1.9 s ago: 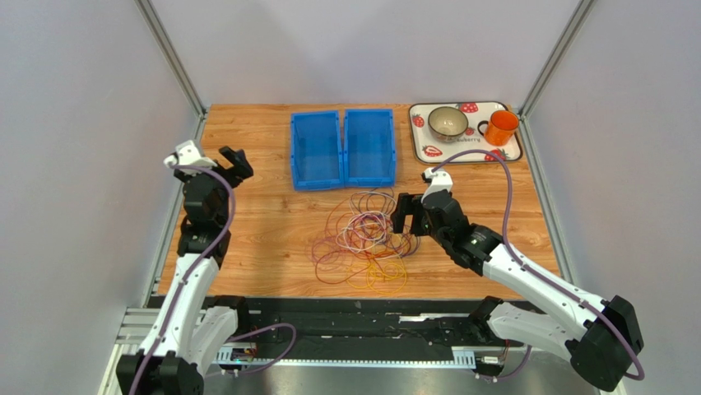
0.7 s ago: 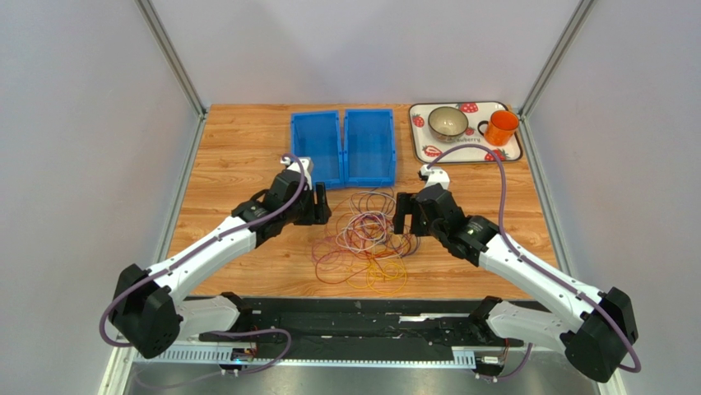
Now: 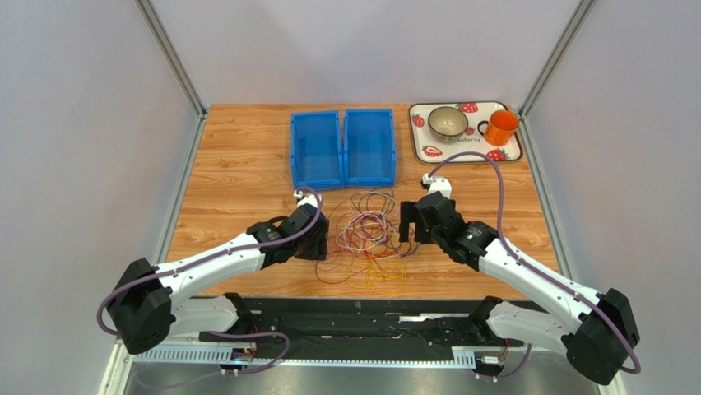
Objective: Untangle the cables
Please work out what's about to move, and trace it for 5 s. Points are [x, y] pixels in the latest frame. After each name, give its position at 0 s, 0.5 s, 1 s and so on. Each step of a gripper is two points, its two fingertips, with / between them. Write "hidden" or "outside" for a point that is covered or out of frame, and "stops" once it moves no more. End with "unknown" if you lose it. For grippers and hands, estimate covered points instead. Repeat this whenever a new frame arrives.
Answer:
thin pink cable: [346, 235] [346, 235] [346, 235] [347, 226] [351, 218] [341, 240] [341, 241] [341, 241] [341, 241] [341, 241] [325, 222]
magenta-pink cable: [347, 241] [347, 241] [347, 241] [350, 207] [342, 195] [347, 243] stops
robot's left gripper: [310, 249]/[325, 251] [317, 252]/[330, 253] [325, 256]/[325, 256] [327, 159]/[327, 159] [306, 136]/[306, 136] [308, 219]/[308, 219] [289, 229]/[296, 229] [308, 249]/[327, 252] [325, 253]/[343, 258] [332, 255]/[333, 255] [326, 232]/[326, 232]
robot's right gripper: [400, 229]/[431, 228] [402, 232]/[432, 230] [402, 233]/[432, 230] [401, 234]/[432, 231] [394, 234]/[424, 230] [378, 227]/[404, 221] [370, 234]/[396, 228] [375, 235]/[401, 229] stops

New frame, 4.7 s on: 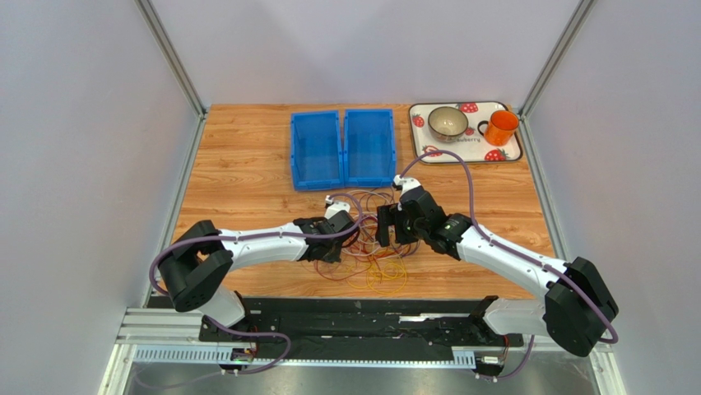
thin pink cable: [341, 241] [311, 204] [280, 167] [285, 176] [289, 188] [288, 198] [288, 206] [287, 204] [286, 202] [286, 201] [285, 191]
robot's left gripper: [330, 254]/[330, 254] [294, 172]/[294, 172] [257, 124]/[257, 124] [255, 105]/[255, 105] [278, 132]/[278, 132] [269, 147]/[269, 147] [270, 168]/[270, 168] [266, 162]/[266, 162] [265, 165]/[265, 165] [268, 166]/[268, 166] [270, 151]/[270, 151]
robot's right gripper: [376, 237]/[403, 231] [376, 238]/[402, 232] [370, 241]/[395, 235] [361, 248]/[385, 240] [346, 255]/[366, 241] [331, 267]/[350, 248] [340, 266]/[360, 246] [337, 262]/[356, 240] [333, 265]/[351, 242] [331, 262]/[349, 239] [331, 254]/[349, 231]

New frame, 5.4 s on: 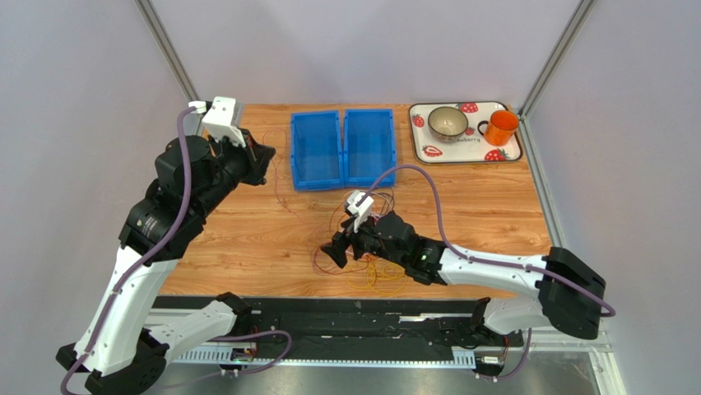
thin pink cable: [284, 183] [284, 183] [282, 180] [281, 170] [289, 159] [313, 126] [311, 131] [312, 124] [322, 115] [317, 116] [315, 123]
robot's left gripper: [273, 149]/[273, 149] [274, 153]/[274, 153] [273, 152]/[273, 152] [271, 150]/[271, 150] [295, 129]/[295, 129] [309, 99]/[309, 99] [317, 109]/[317, 109] [316, 98]/[316, 98] [327, 80]/[327, 80] [325, 93]/[325, 93] [325, 105]/[325, 105]
robot's right gripper: [321, 248]/[341, 226] [305, 241]/[325, 221] [309, 225]/[309, 225] [292, 146]/[293, 145] [299, 118]/[299, 118] [316, 90]/[316, 89] [313, 96]/[313, 96] [313, 99]/[313, 99] [315, 100]/[315, 100] [313, 105]/[313, 104] [311, 119]/[321, 115]

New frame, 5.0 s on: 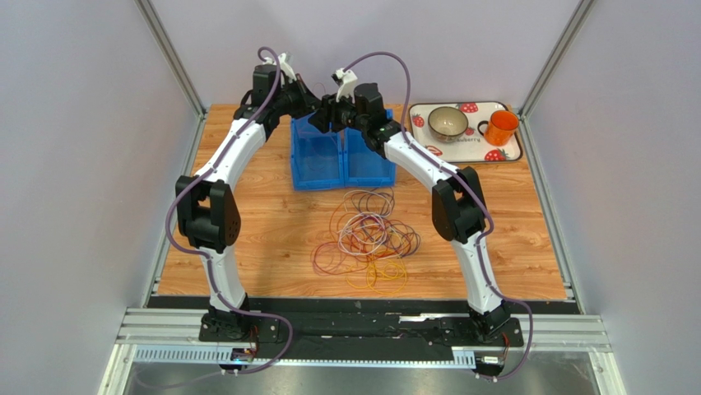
thin pink cable: [315, 123] [315, 134] [317, 157] stops
robot's left gripper: [325, 105]/[325, 105] [325, 107]/[325, 107] [313, 129]/[324, 124] [307, 135]/[321, 131] [307, 188]/[332, 189] [311, 233]/[333, 236] [318, 248]/[334, 250] [326, 255]/[341, 257] [334, 253]/[348, 255] [342, 254]/[342, 254] [323, 244]/[323, 244]
robot's right gripper: [311, 119]/[321, 115] [329, 132]/[345, 128] [353, 158]/[369, 157] [362, 174]/[377, 173] [347, 199]/[364, 196] [365, 222]/[381, 218] [367, 225]/[383, 222] [369, 231]/[385, 228] stops

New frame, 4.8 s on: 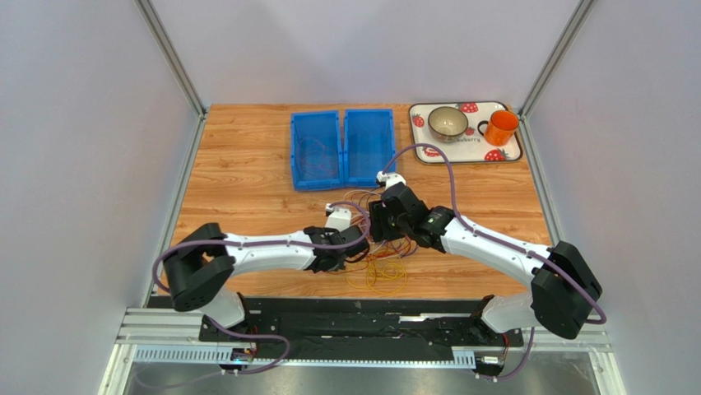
magenta-pink cable: [346, 244] [336, 212] [336, 205] [338, 202] [337, 196] [338, 196] [338, 197] [335, 175] [331, 135] [316, 108] [317, 119]
robot's left gripper: [330, 259]/[330, 259] [313, 196]/[313, 196] [332, 201]/[332, 201] [334, 203]/[334, 203] [338, 193]/[338, 193] [341, 191]/[341, 191] [332, 188]/[335, 189] [261, 197]/[295, 199] [246, 230]/[279, 231] [240, 226]/[272, 226] [238, 225]/[270, 225]
robot's right gripper: [371, 232]/[386, 228] [367, 224]/[383, 219] [350, 224]/[366, 215] [332, 228]/[344, 215] [322, 222]/[331, 208] [318, 215]/[319, 213] [318, 213]/[318, 213] [330, 169]/[330, 169] [329, 100]/[329, 99] [319, 77]/[319, 77] [319, 90]/[320, 90]

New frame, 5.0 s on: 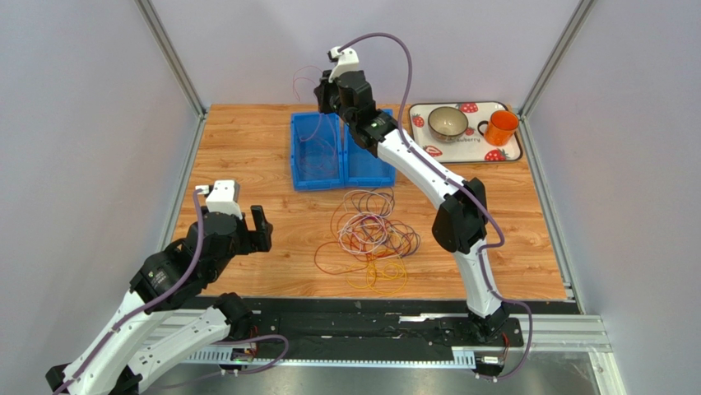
magenta-pink cable: [317, 118] [318, 138] [319, 157] [319, 160] [319, 160] [319, 160] [319, 160] [319, 160] [319, 160] [319, 160] hidden
robot's left gripper: [238, 225]/[271, 225] [239, 225]/[270, 225] [239, 225]/[270, 225] [243, 226]/[275, 226] [287, 227]/[313, 232] [331, 227]/[352, 234] [342, 226]/[361, 237] [340, 226]/[356, 239] [347, 226]/[361, 239] [357, 228]/[360, 231] [361, 209]/[361, 209]
robot's right gripper: [319, 89]/[319, 89] [321, 102]/[322, 102] [314, 114]/[333, 116] [325, 132]/[348, 132] [383, 172]/[408, 175] [399, 208]/[423, 212] [398, 217]/[422, 220] [396, 223]/[419, 226] stops

